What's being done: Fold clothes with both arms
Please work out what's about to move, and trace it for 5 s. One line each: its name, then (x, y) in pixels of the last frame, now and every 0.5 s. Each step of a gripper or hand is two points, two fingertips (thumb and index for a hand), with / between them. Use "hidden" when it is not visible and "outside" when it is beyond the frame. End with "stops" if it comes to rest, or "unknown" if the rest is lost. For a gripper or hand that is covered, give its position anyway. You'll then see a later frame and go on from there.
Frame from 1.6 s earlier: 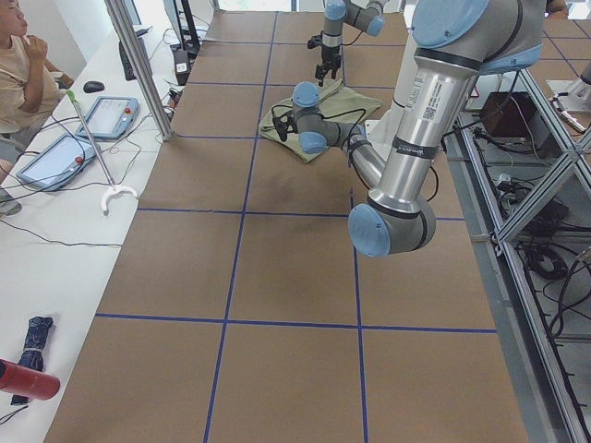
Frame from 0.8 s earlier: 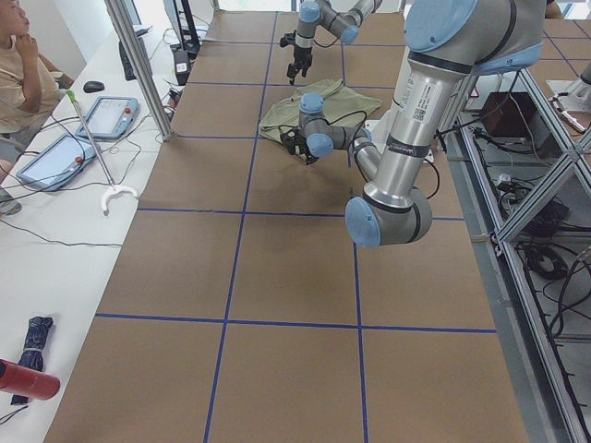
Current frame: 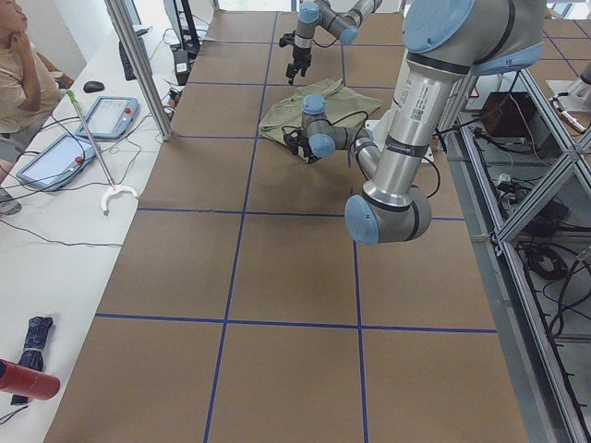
olive green shirt: (317, 118) (312, 120) (307, 122) (284, 130) (279, 132) (274, 133) stops
amber drink bottle: hidden hidden hidden hidden hidden hidden hidden hidden hidden (113, 20) (91, 40)
hand on the left: outside outside outside outside outside outside outside outside outside (109, 18)/(112, 12) (87, 35)/(92, 31)
hand on the right: (12, 40)/(14, 33) (45, 54)/(49, 53) (76, 67)/(82, 72) (76, 67)/(82, 72) (76, 67)/(82, 72) (76, 67)/(82, 72) (76, 67)/(82, 72) (76, 67)/(82, 72) (76, 67)/(83, 73) (77, 67)/(83, 73) (67, 58)/(75, 59)
robot's left gripper: (310, 163)/(306, 156) (308, 160)/(307, 160) (272, 162)/(272, 162) (222, 151)/(222, 151) (211, 146)/(210, 146) (213, 144)/(212, 139) (223, 147)/(221, 140) stops
robot's right gripper: (292, 85)/(303, 77) (292, 84)/(303, 77) (292, 85)/(303, 78) (291, 86)/(302, 79) (290, 89)/(301, 83) (292, 100)/(302, 93) (305, 114)/(311, 104) (315, 124)/(315, 110) (316, 124)/(315, 108) (314, 113)/(311, 97) (316, 98)/(312, 83)

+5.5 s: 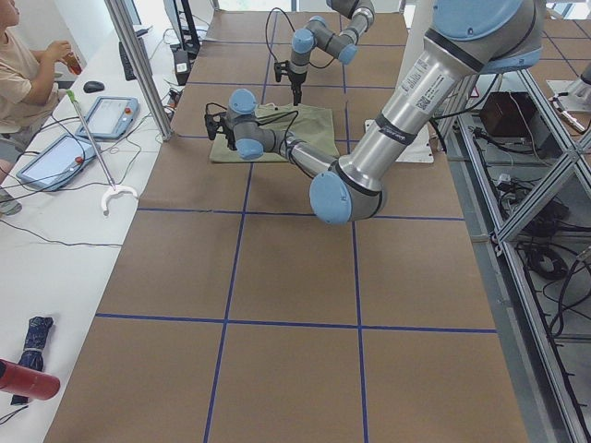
amber drink bottle: (69, 61) (68, 63) (63, 52) (57, 41) (52, 30) (46, 22) (43, 17) (40, 12) (44, 17) (64, 43) (78, 36)
hand on the left: (65, 53)/(71, 50) (64, 53)/(71, 52) (59, 46)/(65, 42) (54, 38)/(59, 32) (49, 29)/(52, 22) (44, 23)/(46, 14) (40, 18)/(43, 10) (35, 13)/(39, 6) (39, 18)/(43, 11) (60, 41)/(64, 35) (74, 35)/(77, 28)
hand on the right: (57, 48)/(66, 44) (57, 49)/(67, 46) (64, 54)/(73, 54) (71, 60)/(79, 62) (77, 65)/(84, 69) (77, 65)/(85, 69) (77, 65)/(85, 69) (77, 65)/(85, 69) (72, 58)/(80, 61) (55, 36)/(64, 37) (61, 45)/(70, 47)
robot's right gripper: (296, 105)/(294, 91) (280, 120)/(278, 106) (268, 114)/(267, 99) (263, 96)/(262, 82) (280, 101)/(287, 90) (299, 107)/(311, 100) (314, 113)/(325, 107) (317, 113)/(328, 107) (319, 114)/(329, 108) (324, 112)/(325, 112) (326, 110)/(327, 110)

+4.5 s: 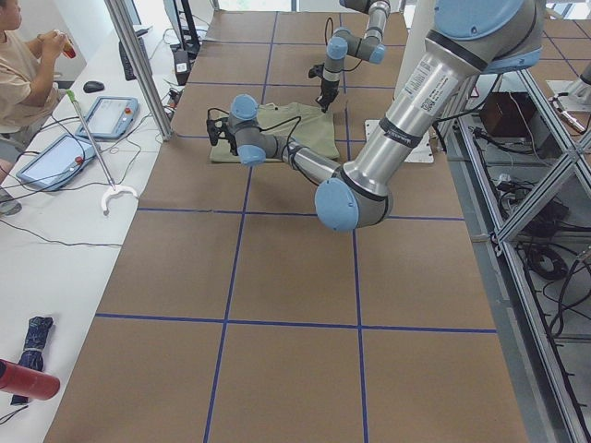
amber drink bottle: (65, 44) (78, 36) (92, 28) (105, 19) hidden hidden hidden hidden hidden hidden hidden
hand on the left: (61, 42)/(65, 36) (75, 34)/(78, 27) (89, 26)/(91, 18) (103, 18)/(104, 9) (104, 18)/(105, 9) (71, 60)/(75, 56) (68, 69)/(74, 66) (75, 69)/(82, 66) outside outside outside
hand on the right: (54, 35)/(64, 36) (62, 45)/(70, 48) (69, 56)/(77, 59) (76, 66)/(83, 71) stops
robot's left gripper: (233, 151)/(231, 143) (238, 147)/(236, 138) (286, 136)/(283, 128) (329, 150)/(325, 141) (334, 160)/(330, 151) (335, 160)/(331, 153) (334, 155)/(334, 155) (339, 145)/(339, 144) (344, 124)/(344, 123) (298, 112)/(298, 112) (270, 130)/(270, 129)
robot's right gripper: (325, 112)/(325, 112) (326, 110)/(327, 110) (327, 109)/(327, 109) (327, 109)/(328, 109) (327, 109)/(327, 108) (326, 108)/(326, 108) (326, 108)/(326, 108) (333, 104)/(334, 104) (339, 92)/(339, 92) (303, 90)/(304, 90) (272, 95)/(272, 95)

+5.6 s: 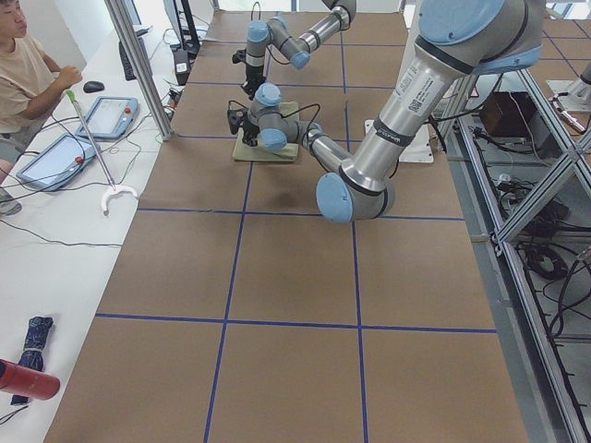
hand on the left: outside outside outside outside outside (59, 56)/(66, 53) (54, 65)/(55, 62) (49, 73)/(44, 72) (51, 76)/(49, 75) (55, 79)/(56, 77) (58, 81)/(63, 78)
hand on the right: (74, 66)/(81, 72) (74, 66)/(81, 72) (74, 66)/(81, 72) (72, 69)/(80, 73) (69, 73)/(79, 75) (67, 75)/(77, 77) (65, 77)/(75, 80) (63, 78)/(72, 82) (61, 83)/(70, 86) (60, 88)/(67, 91) (58, 92)/(65, 95)
robot's left gripper: (245, 142)/(244, 141) (227, 160)/(226, 152) (221, 169)/(222, 161) (217, 200)/(221, 191) (226, 216)/(233, 206) (226, 249)/(235, 233) (213, 282)/(228, 254) (215, 283)/(228, 254) (227, 291)/(238, 262) (240, 294)/(248, 264) (241, 305)/(249, 274)
robot's right gripper: (252, 100)/(254, 99) (234, 88)/(242, 80) (236, 66)/(244, 57) (255, 39)/(258, 31) (266, 22)/(268, 14) (271, 24)/(273, 16) (275, 25)/(276, 16) (281, 25)/(282, 15) stops

